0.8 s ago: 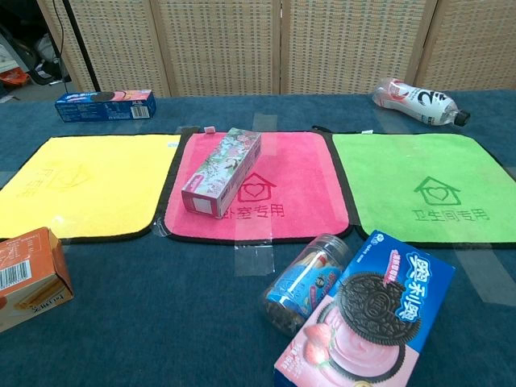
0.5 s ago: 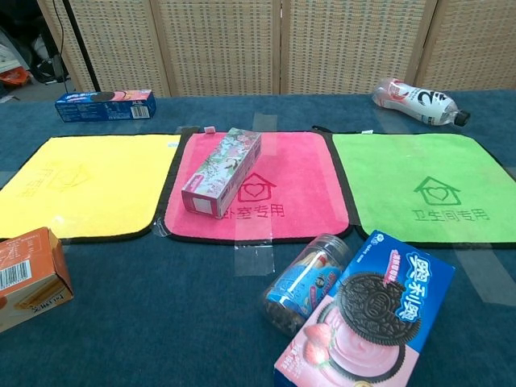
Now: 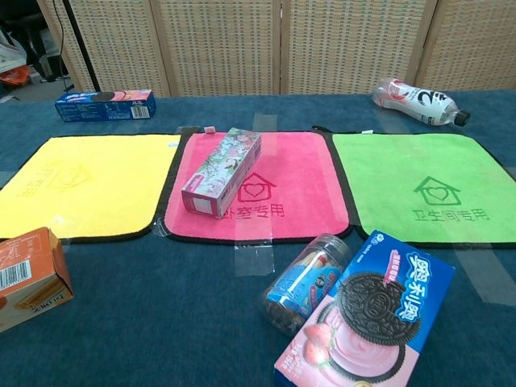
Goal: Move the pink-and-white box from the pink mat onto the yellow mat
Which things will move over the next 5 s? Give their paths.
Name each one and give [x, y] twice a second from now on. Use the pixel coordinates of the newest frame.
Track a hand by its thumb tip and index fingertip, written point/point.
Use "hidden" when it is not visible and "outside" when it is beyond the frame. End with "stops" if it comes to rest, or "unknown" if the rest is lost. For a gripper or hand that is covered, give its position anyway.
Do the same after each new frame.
pink-and-white floral box: [222, 172] [222, 172] [222, 172] [222, 172] [219, 170] [195, 166] [144, 166] [98, 169] [85, 169] stops
five-fingered robot hand: outside [120, 83]/[194, 67] [183, 119]/[244, 106] [234, 164]/[276, 161] [226, 174]/[257, 180] [190, 167]/[216, 174] [137, 160]/[164, 166] [89, 154]/[118, 163] [58, 135]/[92, 146] [24, 46]/[67, 16] outside

